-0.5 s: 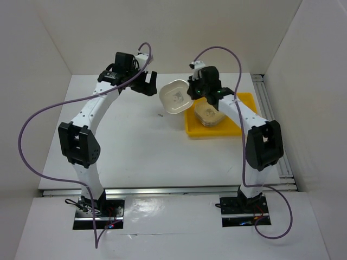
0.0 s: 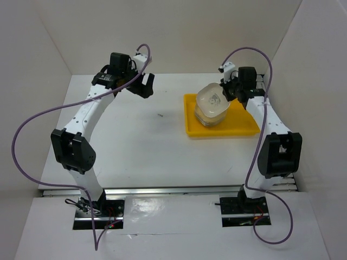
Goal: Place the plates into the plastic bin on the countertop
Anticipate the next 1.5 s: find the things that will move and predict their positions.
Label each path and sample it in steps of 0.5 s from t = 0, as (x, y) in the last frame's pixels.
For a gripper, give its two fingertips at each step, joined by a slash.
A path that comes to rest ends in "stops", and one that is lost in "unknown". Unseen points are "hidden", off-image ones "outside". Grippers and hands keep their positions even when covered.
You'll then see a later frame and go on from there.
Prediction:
cream square plate: (213, 100) (211, 104) (211, 107) (211, 109)
robot's left gripper: (138, 85)/(153, 92) (129, 88)/(143, 95) (104, 89)/(121, 92) (89, 94)/(109, 99)
robot's right gripper: (224, 92)/(224, 92) (211, 92)/(226, 84) (210, 76)/(231, 74) (236, 81)/(261, 81)

